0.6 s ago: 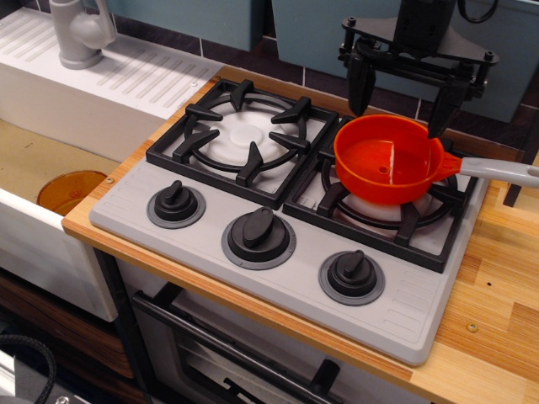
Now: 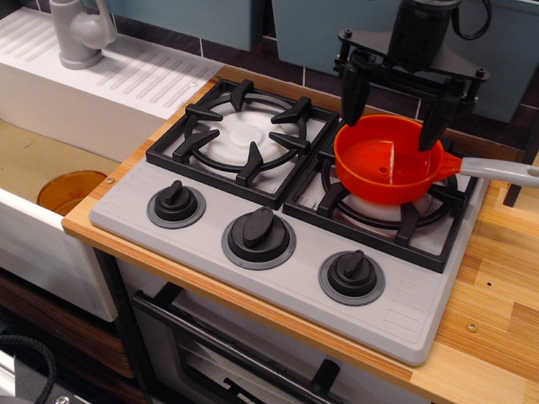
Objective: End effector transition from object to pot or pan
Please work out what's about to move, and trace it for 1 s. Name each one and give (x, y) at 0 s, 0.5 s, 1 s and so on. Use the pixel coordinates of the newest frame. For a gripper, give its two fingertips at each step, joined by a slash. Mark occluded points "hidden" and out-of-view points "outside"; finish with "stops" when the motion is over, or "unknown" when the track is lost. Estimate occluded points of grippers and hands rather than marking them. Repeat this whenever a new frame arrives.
black robot gripper: (350, 125)/(424, 150) (336, 128)/(404, 153) (318, 137)/(380, 161)

